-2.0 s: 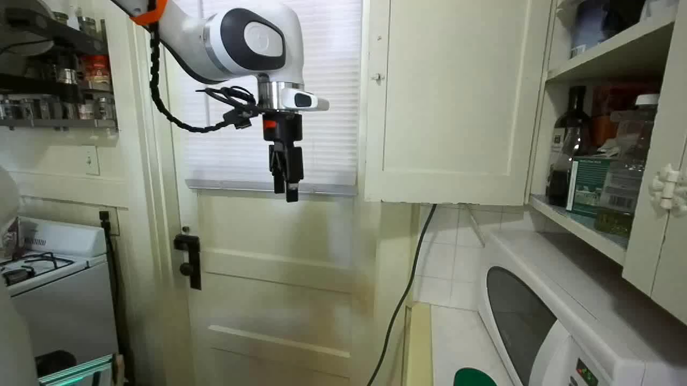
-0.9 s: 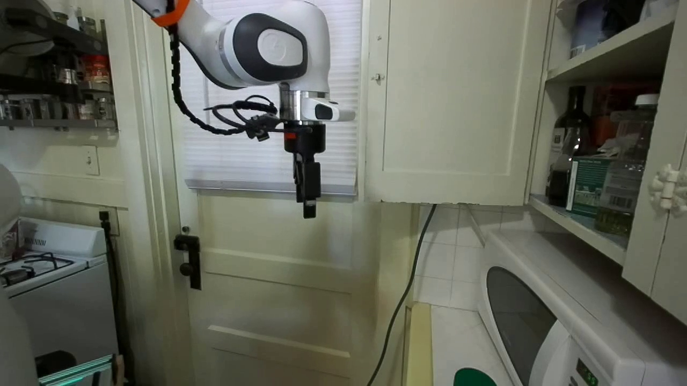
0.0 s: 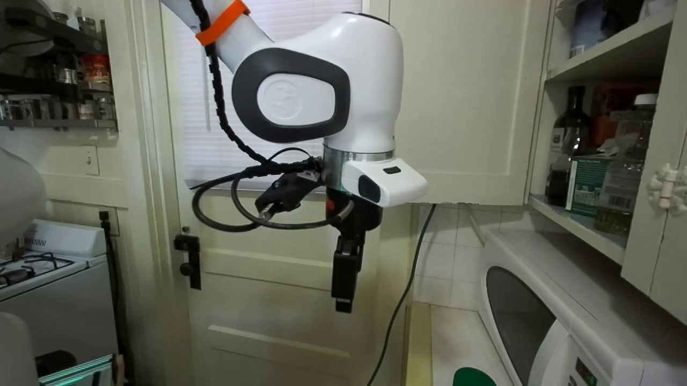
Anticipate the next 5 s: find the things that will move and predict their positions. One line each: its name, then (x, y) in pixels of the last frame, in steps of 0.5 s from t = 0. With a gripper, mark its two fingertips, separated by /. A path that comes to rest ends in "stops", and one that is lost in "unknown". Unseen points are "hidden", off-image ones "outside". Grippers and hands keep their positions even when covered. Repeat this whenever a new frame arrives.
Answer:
gripper: (346, 310)/(352, 271) (349, 313)/(355, 273) outside/(386, 336) outside outside outside outside outside outside outside outside

